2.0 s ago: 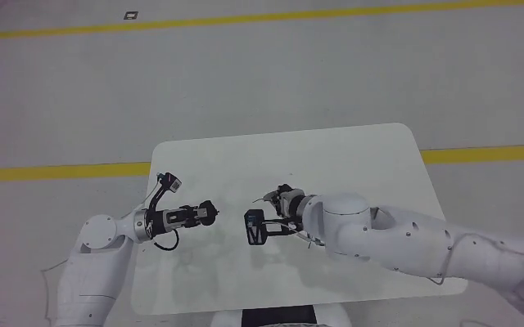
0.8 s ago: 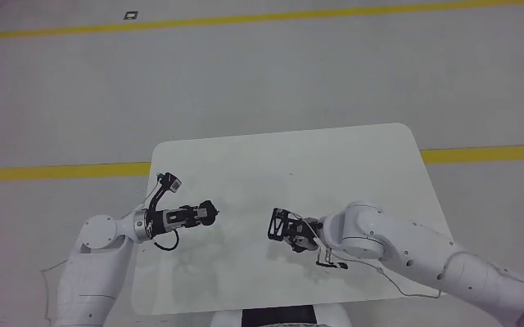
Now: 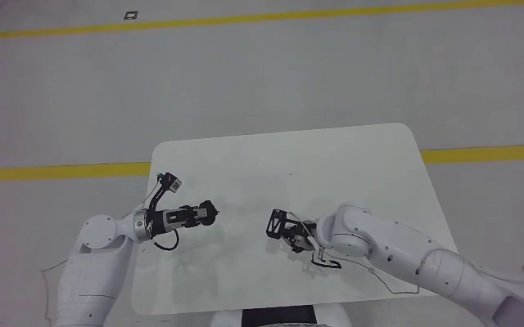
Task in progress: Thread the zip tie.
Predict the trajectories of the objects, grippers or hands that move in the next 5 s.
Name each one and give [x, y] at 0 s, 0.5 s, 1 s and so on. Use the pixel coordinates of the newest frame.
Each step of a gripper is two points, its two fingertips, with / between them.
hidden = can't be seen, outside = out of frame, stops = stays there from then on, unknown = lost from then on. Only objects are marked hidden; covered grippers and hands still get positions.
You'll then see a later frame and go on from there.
right gripper: [283, 236]/[284, 234] [285, 236]/[286, 234] [290, 235]/[291, 232] [292, 234]/[295, 231] [284, 246]/[301, 208] [292, 243]/[308, 212] [296, 239]/[306, 220] [295, 239]/[303, 218] [295, 237]/[300, 220] [295, 233]/[298, 224] [294, 229]/[295, 226]

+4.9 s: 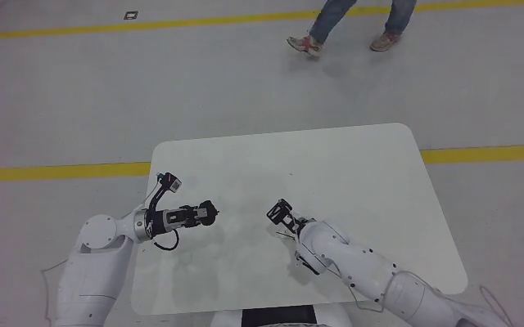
black zip tie: hidden hidden hidden [285, 218] [271, 221] [256, 224] [245, 226] stops
black zip tie: [211, 213] [211, 213] [211, 213] [211, 213] [217, 218] [224, 224] [228, 229] stops
left gripper: [217, 212]/[216, 214] [217, 212]/[216, 214] [217, 212]/[216, 214] [217, 212]/[216, 214] [223, 218]/[222, 220] [229, 223]/[228, 226] [234, 228]/[233, 231] stops
right gripper: [295, 230]/[296, 226] [290, 226]/[291, 223] [285, 222]/[287, 219] [280, 218]/[282, 216] [265, 222]/[266, 220] [249, 226]/[251, 223] [236, 229]/[238, 226] [235, 228]/[237, 226] stops

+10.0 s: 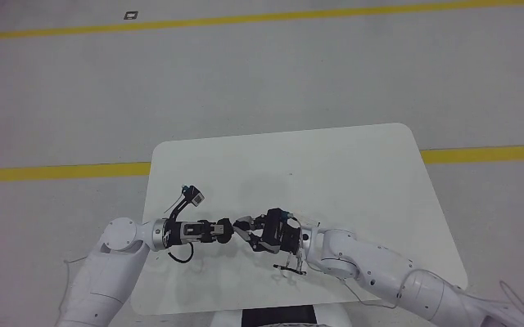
right gripper: [232, 226]/[233, 224] [232, 226]/[233, 224] [232, 226]/[233, 224] [232, 227]/[233, 224] [232, 227]/[233, 225] [232, 227]/[233, 224] [232, 228]/[235, 221] [232, 231]/[237, 216] [237, 226]/[240, 216] [241, 222]/[242, 219] [238, 223]/[240, 221]

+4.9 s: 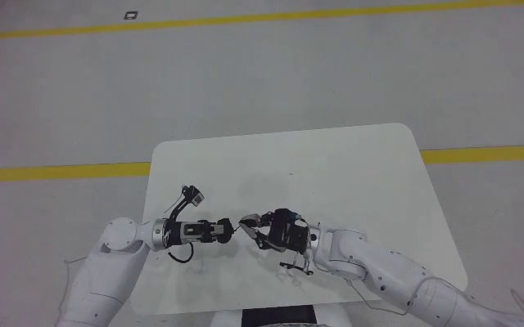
right gripper: [238, 223]/[240, 221] [237, 224]/[238, 222] [238, 223]/[239, 221] [238, 223]/[240, 220] [237, 223]/[238, 220] [235, 223]/[235, 221] [233, 224]/[234, 222] [231, 225]/[233, 223] [234, 238]/[246, 210] [236, 250]/[255, 202] [237, 254]/[255, 205]

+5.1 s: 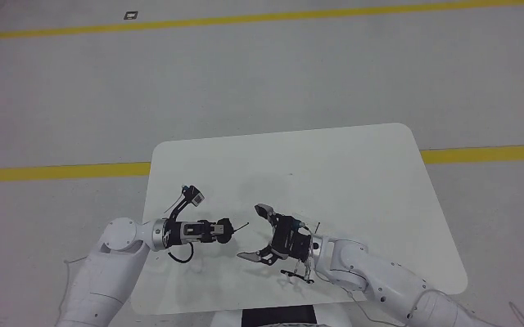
black zip tie: [241, 227] [226, 215] [216, 207] [217, 208] [217, 208] [218, 202] [220, 193] [222, 184] [224, 177] stops
black zip tie: [227, 231] [217, 223] [213, 220] [214, 221] [214, 221] [215, 217] [219, 210] [223, 203] [226, 197] stops
left gripper: [232, 230]/[232, 232] [222, 221]/[222, 223] [216, 218]/[216, 221] [217, 219]/[217, 222] [217, 219]/[217, 222] [218, 215]/[218, 217] [222, 208]/[222, 210] [225, 200]/[225, 203] [229, 194]/[229, 197] stops
right gripper: [237, 255]/[255, 206] [237, 255]/[255, 206] [236, 255]/[254, 207] [231, 249]/[251, 208] [232, 256]/[250, 204] [230, 255]/[250, 201] [230, 248]/[252, 196] [230, 240]/[255, 190] [230, 233]/[258, 185] [229, 231]/[257, 183] [229, 221]/[258, 173]

